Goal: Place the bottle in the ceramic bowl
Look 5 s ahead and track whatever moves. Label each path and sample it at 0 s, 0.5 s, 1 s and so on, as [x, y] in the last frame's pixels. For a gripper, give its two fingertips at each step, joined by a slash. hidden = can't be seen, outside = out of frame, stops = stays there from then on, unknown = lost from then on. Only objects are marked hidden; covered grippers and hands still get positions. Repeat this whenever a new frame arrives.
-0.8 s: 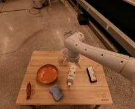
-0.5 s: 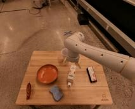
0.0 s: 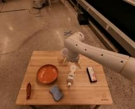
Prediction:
small clear bottle with white cap: [72, 75] [72, 75] [72, 75] [72, 75] [72, 75] [72, 75] [72, 76] [70, 76] [64, 74] [58, 73] [52, 73]
robot's right gripper: [78, 68]/[63, 65] [78, 68]/[63, 65] [78, 68]/[63, 65] [78, 69]/[63, 66] [78, 71]/[64, 68] [77, 73]/[64, 70] [75, 75]/[67, 74] [70, 74]/[69, 74] [63, 72]/[62, 72] [59, 71]/[53, 71] [56, 70]/[41, 72]

